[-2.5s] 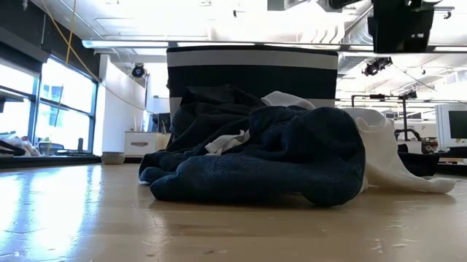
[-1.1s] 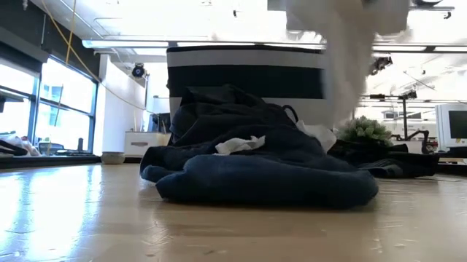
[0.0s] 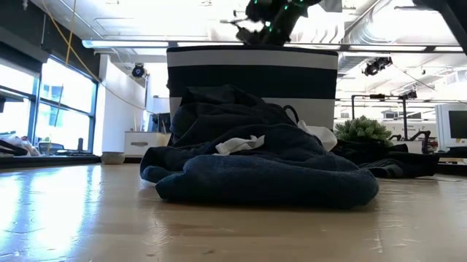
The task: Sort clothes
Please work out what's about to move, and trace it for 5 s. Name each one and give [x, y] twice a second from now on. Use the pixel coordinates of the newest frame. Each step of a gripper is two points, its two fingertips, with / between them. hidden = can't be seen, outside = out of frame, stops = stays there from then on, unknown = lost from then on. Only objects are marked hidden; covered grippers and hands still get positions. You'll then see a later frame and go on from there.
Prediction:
small white garment: [315, 138] [315, 138] [315, 138] hidden [282, 91] hidden hidden hidden hidden hidden hidden
black drawstring garment: [233, 127] [233, 127] [233, 127] [233, 127] [244, 106] [265, 68] [274, 60] [275, 72] [276, 83] [266, 50] hidden
blue towel: [263, 171] [263, 171] [263, 171] [263, 171] [250, 175] [267, 180] [274, 182] stops
right gripper: [244, 67]/[261, 74] [250, 21]/[259, 37] outside [327, 151]/[341, 156] [293, 49]/[306, 49] outside outside outside [271, 42]/[293, 44] outside outside

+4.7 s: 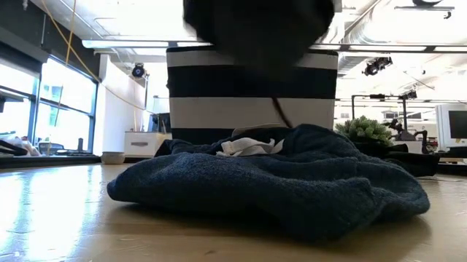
right gripper: outside outside outside outside [244, 69]/[255, 74] [252, 102]/[269, 106] [249, 41]/[276, 48] outside outside outside [375, 104]/[392, 103]

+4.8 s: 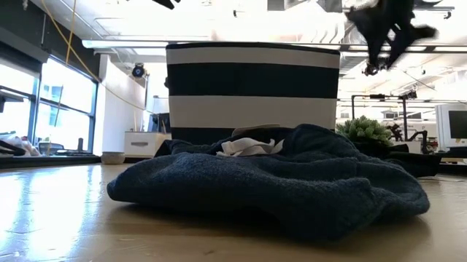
small black garment: [387, 161] [387, 161] [388, 162] [317, 50] [275, 24] [247, 40] hidden hidden hidden hidden hidden
right gripper: [373, 70]/[387, 68] [378, 154]/[398, 156] [388, 167]/[396, 169] outside outside [255, 19]/[264, 20] [245, 21]/[253, 30] [242, 63]/[256, 70] outside outside [260, 36]/[265, 41]

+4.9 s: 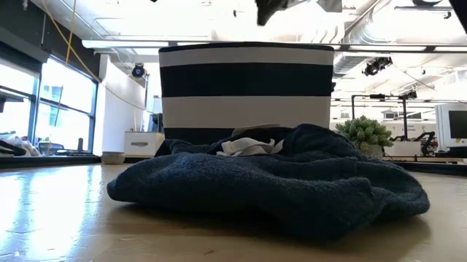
blue towel: [274, 182] [274, 182] [275, 183] [232, 104] [179, 6] hidden hidden hidden hidden hidden hidden
striped fabric basket: [247, 106] [247, 106] [247, 106] [247, 106] [247, 106] [247, 106] [251, 106] [252, 106] [254, 105] stops
right gripper: [258, 22]/[263, 25] [267, 92]/[274, 103] [270, 148]/[278, 153] outside outside [263, 55]/[281, 58] [285, 87]/[299, 91] [265, 64]/[281, 68] [249, 67]/[262, 72] [248, 66]/[260, 72] outside

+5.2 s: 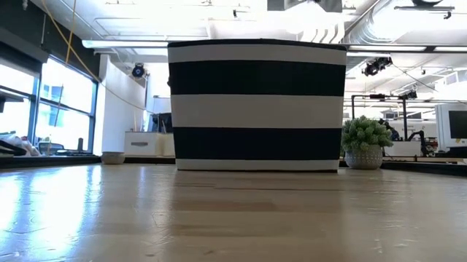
right gripper: outside outside outside [385, 52]/[379, 76] [379, 52]/[373, 73] [372, 52]/[365, 68] [368, 52]/[359, 64] [382, 51]/[363, 65] stops

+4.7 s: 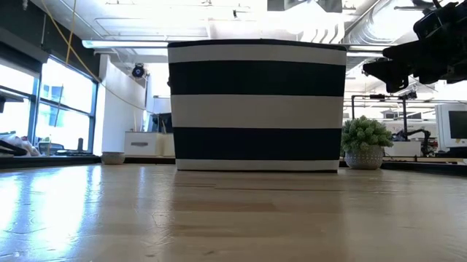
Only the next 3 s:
left gripper: outside outside [120, 10]/[108, 6] [116, 42]/[106, 31] [114, 55]/[103, 42] stops

